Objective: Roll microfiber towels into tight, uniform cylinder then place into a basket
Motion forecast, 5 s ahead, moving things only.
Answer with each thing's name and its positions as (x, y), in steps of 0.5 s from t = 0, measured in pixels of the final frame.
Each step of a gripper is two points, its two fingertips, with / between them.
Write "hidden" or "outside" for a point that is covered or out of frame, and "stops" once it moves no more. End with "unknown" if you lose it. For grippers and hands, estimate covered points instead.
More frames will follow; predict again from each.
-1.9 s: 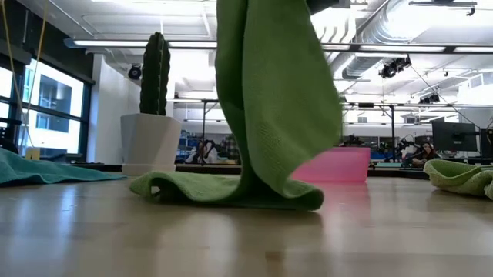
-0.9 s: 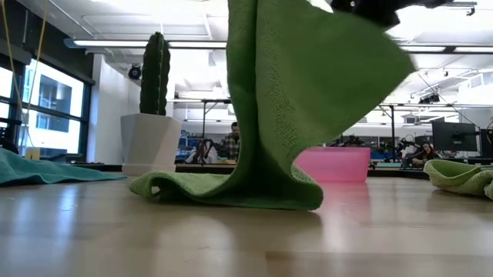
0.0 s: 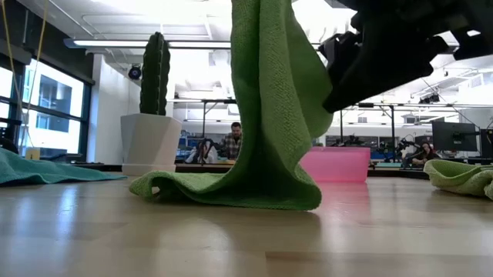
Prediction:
green microfiber towel: (260, 123) (267, 125) (282, 126) (298, 129) (313, 137) (320, 142) (324, 143) (300, 107) (274, 59) (295, 60) (265, 84)
robot's left gripper: outside outside outside (268, 84)/(268, 84) (260, 102)/(259, 100) (231, 107)/(228, 104) (239, 148)/(239, 148) (202, 38)/(202, 38) outside outside outside
robot's right gripper: (325, 108)/(310, 107) (332, 121)/(331, 121) (350, 34)/(350, 34) (378, 15)/(378, 15) (394, 45)/(394, 45) (395, 46)/(395, 46) (391, 43)/(391, 43) (352, 13)/(352, 13) outside outside outside

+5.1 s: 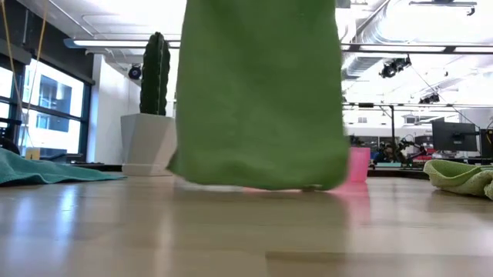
green microfiber towel: (260, 88) (248, 83) (261, 98) (264, 116) (258, 133) (252, 149) (249, 155) (248, 159) (247, 162) (243, 165) (240, 167)
robot's left gripper: outside outside outside outside (140, 16)/(140, 16) (158, 62)/(158, 62) (174, 74)/(174, 74) (162, 79)/(162, 79) (160, 103)/(160, 103) (167, 107)/(167, 107) (165, 108)/(165, 108)
robot's right gripper: outside outside (372, 29)/(372, 29) (437, 25)/(437, 25) (409, 99)/(409, 99) (368, 120)/(368, 120) (345, 127)/(345, 127) (344, 130)/(344, 130) (348, 136)/(348, 136) (338, 165)/(338, 165) (329, 164)/(329, 164)

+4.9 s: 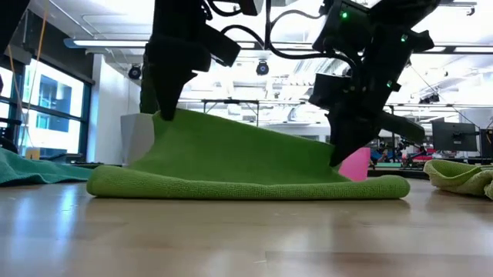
green microfiber towel: (240, 167) (239, 167) (229, 171) (234, 175) (240, 180) (246, 185) (246, 185) (246, 185) (245, 185) (238, 185) (245, 190)
robot's left gripper: (168, 108)/(168, 108) (164, 107)/(164, 108) (165, 108)/(165, 108) (164, 129)/(164, 129) (170, 138)/(171, 141) (160, 125)/(161, 131) (174, 122)/(173, 124) (211, 150)/(211, 150) (189, 185)/(189, 185) (174, 189)/(174, 189) (170, 172)/(170, 172)
robot's right gripper: (330, 164)/(330, 164) (329, 164)/(329, 163) (328, 161)/(322, 155) (326, 162)/(320, 157) (327, 163)/(321, 159) (328, 164)/(322, 159) (319, 162)/(314, 158) (318, 162)/(313, 159) (311, 165)/(308, 162) (318, 191)/(315, 186) (344, 198)/(338, 194)

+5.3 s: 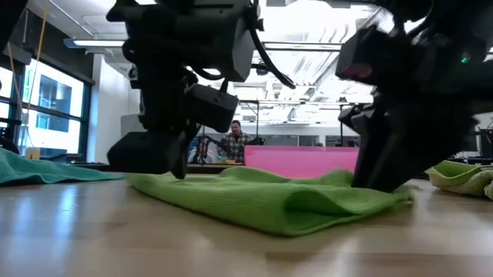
green microfiber towel: (270, 196) (273, 196) (272, 196) (245, 195) (201, 192) (182, 192) (179, 194) (176, 197) (176, 197) (179, 197) (213, 196)
robot's left gripper: (182, 166)/(182, 166) (193, 163)/(193, 163) (251, 163)/(251, 163) (184, 192)/(184, 192) (148, 151)/(148, 151) (121, 139)/(121, 139) (111, 143)/(111, 143) (98, 143)/(98, 143) (77, 143)/(77, 143) (91, 142)/(91, 142) (107, 139)/(107, 139)
robot's right gripper: (366, 194)/(354, 190) (359, 160)/(347, 154) (327, 175)/(319, 169) (354, 182)/(341, 177) (306, 153)/(298, 147) (258, 153)/(259, 149) (264, 187)/(264, 182) (298, 154)/(295, 149) (285, 123)/(283, 126) (297, 183)/(294, 180) (326, 195)/(322, 187)

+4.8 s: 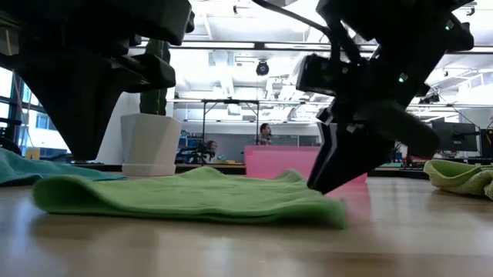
green microfiber towel: (193, 196) (242, 195) (281, 194) (281, 194) (281, 194) (282, 194) (282, 195) (284, 195) (287, 194) (289, 189) (283, 183)
robot's left gripper: (92, 142)/(92, 142) (136, 137)/(135, 137) (158, 136)/(140, 137) (197, 115)/(173, 121) (187, 175)/(156, 191) (181, 188)/(160, 200) (169, 197)/(168, 197) (170, 197)/(168, 197) (181, 193)/(180, 194) (185, 170)/(184, 170) (187, 159)/(187, 159)
robot's right gripper: (318, 196)/(314, 190) (340, 170)/(335, 164) (380, 127)/(371, 125) (414, 100)/(399, 97) (418, 153)/(399, 144) (421, 196)/(397, 181) (436, 204)/(396, 183) (420, 209)/(380, 189) (413, 209)/(393, 201) (403, 206)/(402, 206) (394, 187)/(394, 187)

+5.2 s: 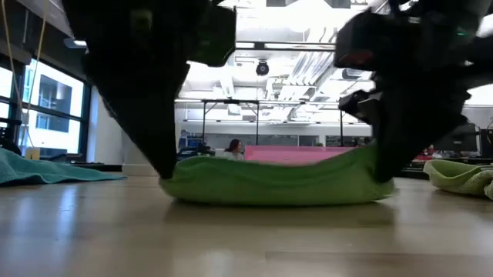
robot's left gripper: (176, 159)/(176, 159) (170, 163)/(171, 163) (172, 166)/(173, 166) (174, 183)/(175, 183) (179, 184)/(180, 184) (179, 184)/(180, 184) (179, 184)/(180, 184) (179, 185)/(180, 185) (180, 184)/(180, 184) (174, 183)/(176, 184) (162, 137)/(160, 140)
robot's right gripper: (379, 179)/(379, 179) (364, 178)/(364, 178) (362, 181)/(361, 181) (377, 173)/(370, 172) (339, 138)/(329, 136) (337, 190)/(318, 176) (343, 175)/(327, 165) (352, 179)/(334, 169) (346, 202)/(334, 192) (346, 202)/(343, 200) (347, 204)/(344, 201)

